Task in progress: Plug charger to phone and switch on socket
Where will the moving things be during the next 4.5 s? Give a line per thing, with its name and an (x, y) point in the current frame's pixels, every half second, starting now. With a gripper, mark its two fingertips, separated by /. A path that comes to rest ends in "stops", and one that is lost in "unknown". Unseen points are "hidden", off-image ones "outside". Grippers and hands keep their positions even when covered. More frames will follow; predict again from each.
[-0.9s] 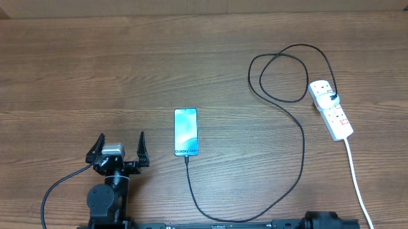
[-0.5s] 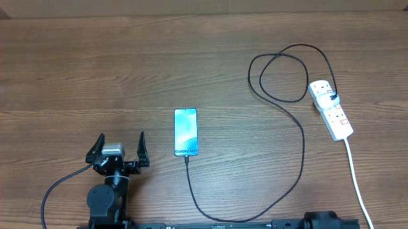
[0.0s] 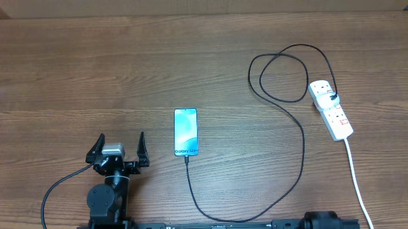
robot's right gripper: outside (343, 136)/(343, 146) (340, 131)/(331, 147) (350, 125)/(352, 132) (323, 119)/(335, 123) (309, 120)/(330, 125) (303, 124)/(331, 129) (304, 126)/(338, 129) (299, 128)/(336, 126) (299, 128)/(336, 126)

